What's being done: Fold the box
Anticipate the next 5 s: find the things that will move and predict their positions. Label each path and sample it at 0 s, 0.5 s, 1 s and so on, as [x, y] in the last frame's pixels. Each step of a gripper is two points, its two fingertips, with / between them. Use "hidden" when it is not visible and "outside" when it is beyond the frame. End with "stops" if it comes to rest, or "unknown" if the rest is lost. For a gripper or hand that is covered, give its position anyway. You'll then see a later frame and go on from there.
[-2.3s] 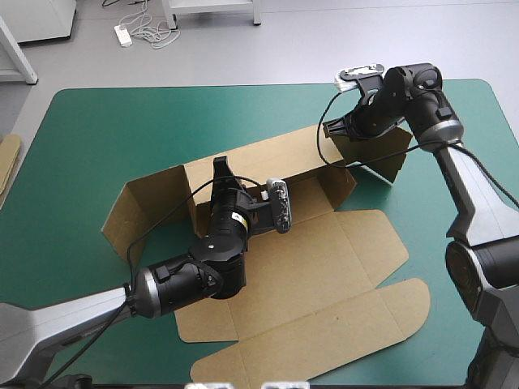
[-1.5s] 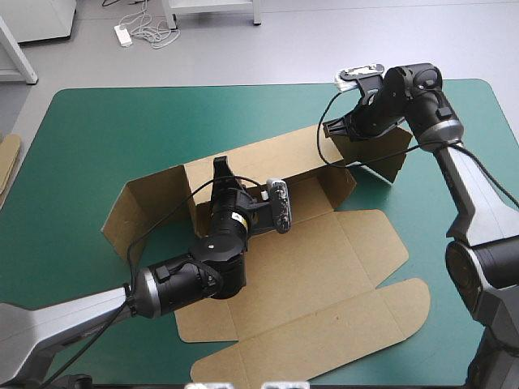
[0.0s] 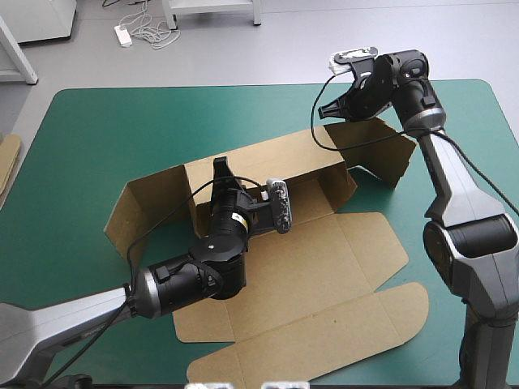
brown cardboard box: [282, 254] [281, 254] [281, 254] [281, 254] [281, 254] [279, 256] [275, 261] [270, 264] stops
right gripper: [353, 122]/[358, 121] [355, 123]/[360, 122] [358, 131]/[363, 130] [360, 150]/[365, 148] [353, 121]/[358, 120] [349, 120]/[354, 118] [349, 135]/[354, 134] [349, 158]/[353, 156] [348, 186]/[352, 184] [347, 209]/[351, 207] [340, 212]/[344, 209]

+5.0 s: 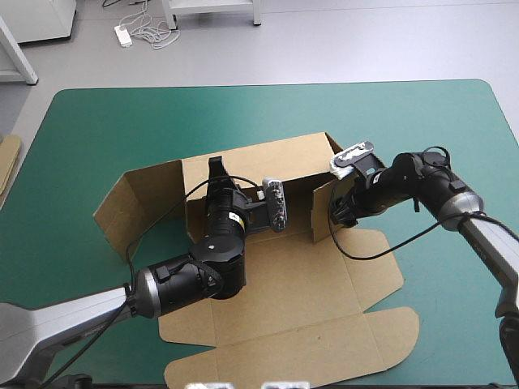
brown cardboard box: [267, 265] [267, 265] [267, 265] [266, 265] [263, 265] [264, 265] [269, 263] [271, 263] [284, 261] [295, 258] [276, 243]
left gripper: [225, 188]/[227, 195] [225, 188]/[227, 195] [225, 188]/[227, 195] [225, 188]/[227, 195] [223, 188]/[224, 196] [220, 186]/[227, 204] [212, 179]/[234, 214] [109, 127]/[123, 134] [76, 123]/[85, 125] [53, 122]/[57, 122] [53, 122]/[57, 122]
right gripper: [341, 212]/[345, 209] [334, 207]/[339, 204] [327, 205]/[331, 202] [323, 199]/[335, 196] [323, 195]/[334, 191] [326, 192]/[334, 189] [330, 190]/[336, 187] [330, 190]/[337, 187] [341, 176]/[348, 174] [350, 161]/[357, 159] [341, 152]/[349, 152]

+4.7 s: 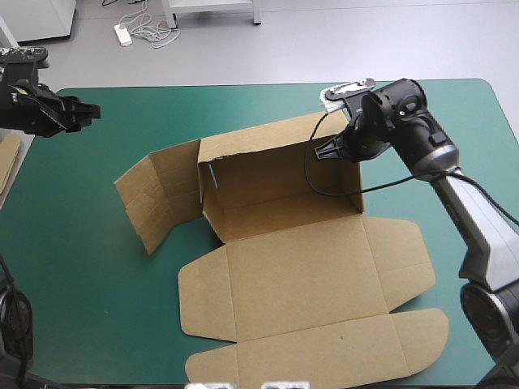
brown cardboard box: [290, 255] [270, 238] [273, 234] [271, 238] [270, 247] [270, 252] [272, 251] [279, 242] [288, 227] [274, 236] [265, 242]
left gripper: [53, 122]/[57, 122] [53, 122]/[57, 122] [56, 123]/[60, 123] [65, 125]/[69, 125] [67, 126]/[71, 126] stops
right gripper: [343, 157]/[350, 156] [341, 150]/[348, 150] [340, 147]/[358, 147] [329, 159]/[352, 156] [334, 183]/[351, 180] [329, 197]/[348, 195] [330, 202]/[345, 200] [339, 188]/[348, 186] [347, 158]/[355, 155] [338, 167]/[347, 166] [332, 173]/[343, 172]

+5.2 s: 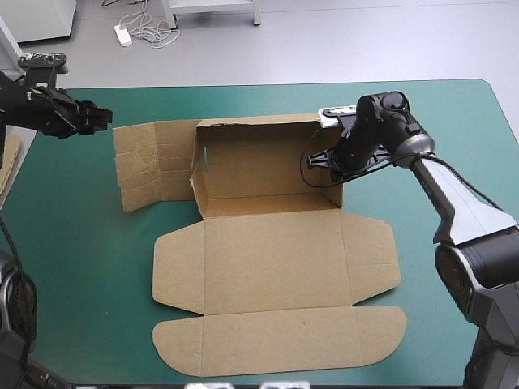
brown cardboard box: [266, 242] [267, 240] [267, 240] [266, 239] [270, 236] [297, 231] [295, 234] [292, 238] [289, 241] [289, 241] [292, 236]
right gripper: [332, 173]/[345, 172] [334, 157]/[358, 154] [330, 171]/[355, 168] [325, 178]/[345, 176] [329, 168]/[338, 166] [345, 146]/[354, 145] [342, 141]/[359, 140] [339, 136]/[364, 135] [337, 132]/[368, 131] [341, 156]/[367, 155] [342, 158]/[359, 157]

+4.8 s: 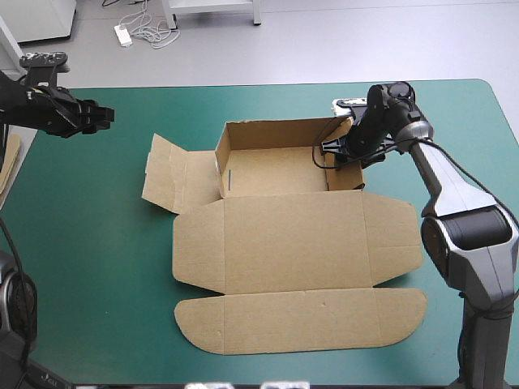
brown cardboard box: [289, 241] [295, 230] [309, 168] [325, 137] [331, 140] [333, 149] [337, 157] [339, 158] [330, 161] [318, 165] [305, 178]
left gripper: [73, 124]/[77, 124] [73, 124]/[77, 124] [70, 113]/[74, 113] [111, 101]/[114, 103] [158, 83]/[159, 86] [203, 62]/[204, 66] [243, 47]/[243, 52] [252, 60]/[253, 64] [247, 75]/[255, 78] [234, 88]/[249, 90] [221, 102]/[237, 104]
right gripper: [339, 165]/[362, 164] [346, 149]/[355, 148] [374, 95]/[384, 94] [425, 64]/[435, 63] [427, 62]/[437, 62] [416, 67]/[426, 67] [406, 72]/[416, 71] [406, 74]/[415, 73] [396, 78]/[406, 77] [383, 84]/[393, 83] [367, 98]/[377, 97]

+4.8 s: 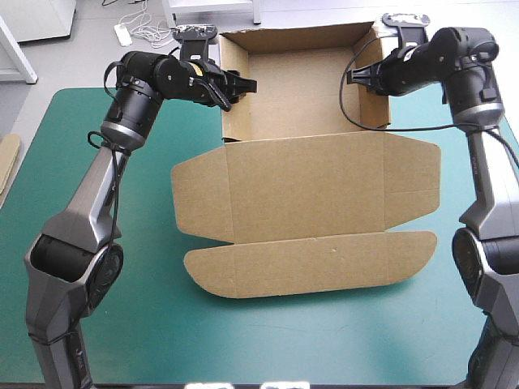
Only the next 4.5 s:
brown cardboard box: [307, 169] [301, 193] [295, 218] [295, 230] [295, 230] [296, 229] [297, 229] [297, 229] [297, 229] [301, 231]
left gripper: [221, 94]/[238, 96] [221, 116]/[236, 117] [222, 137]/[233, 138] [224, 148]/[233, 149] [222, 138]/[238, 140] [220, 129]/[242, 132] [203, 103]/[228, 108] [160, 113]/[186, 119] [106, 155]/[135, 162] [85, 166]/[116, 172]
right gripper: [371, 88]/[380, 87] [362, 114]/[371, 113] [352, 140]/[361, 139] [347, 153]/[357, 152] [343, 152]/[360, 150] [340, 150]/[364, 148] [341, 146]/[368, 143] [343, 144]/[369, 142] [343, 147]/[367, 145] [348, 150]/[357, 149]

